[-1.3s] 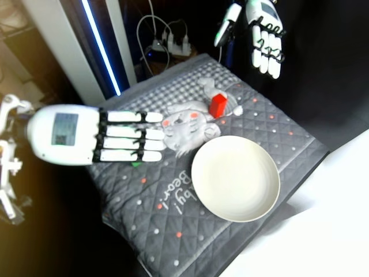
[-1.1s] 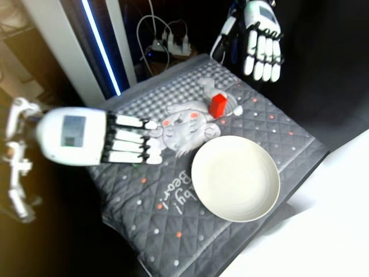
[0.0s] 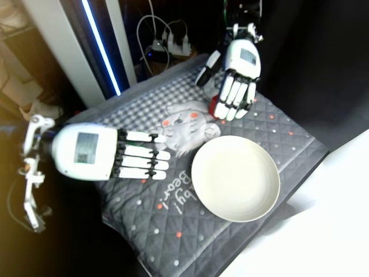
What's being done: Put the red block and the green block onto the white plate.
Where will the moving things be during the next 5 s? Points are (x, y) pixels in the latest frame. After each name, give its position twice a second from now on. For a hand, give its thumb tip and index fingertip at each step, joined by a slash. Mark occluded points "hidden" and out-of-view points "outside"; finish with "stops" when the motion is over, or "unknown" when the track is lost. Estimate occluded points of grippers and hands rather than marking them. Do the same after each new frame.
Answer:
red block: (218, 106) (218, 106) (220, 102) (220, 101) (221, 100) hidden (222, 99) (222, 99) (221, 98) (221, 98) (225, 106)
left robot hand: (122, 137)/(165, 138) (127, 143)/(161, 146) (131, 148)/(155, 152) (133, 149)/(153, 152) (134, 150)/(152, 152) (134, 150)/(152, 152) (134, 150)/(152, 152) (134, 150)/(152, 153) (134, 150)/(152, 153) (134, 151)/(153, 154) (165, 150)/(185, 150)
right robot hand: (198, 84)/(217, 117) (201, 91)/(211, 116) (209, 99)/(214, 107) (211, 99)/(211, 107) (208, 94)/(211, 109) (201, 86)/(215, 114) (203, 84)/(219, 114) (210, 86)/(222, 113) (214, 88)/(222, 109) (215, 89)/(222, 104) (217, 95)/(226, 112)

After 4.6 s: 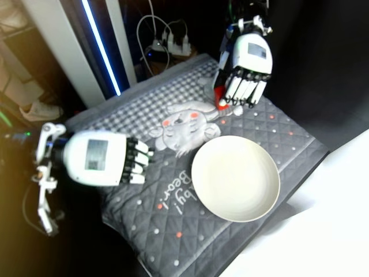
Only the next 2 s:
red block: (222, 98) (225, 108) hidden hidden hidden
left robot hand: (134, 151)/(153, 154) (172, 150)/(194, 150) (196, 142)/(227, 144) (210, 131)/(256, 138) (222, 122)/(279, 133)
right robot hand: (215, 89)/(222, 104) (218, 96)/(227, 114) (219, 103)/(239, 126) (218, 110)/(257, 141) (217, 115)/(271, 153)

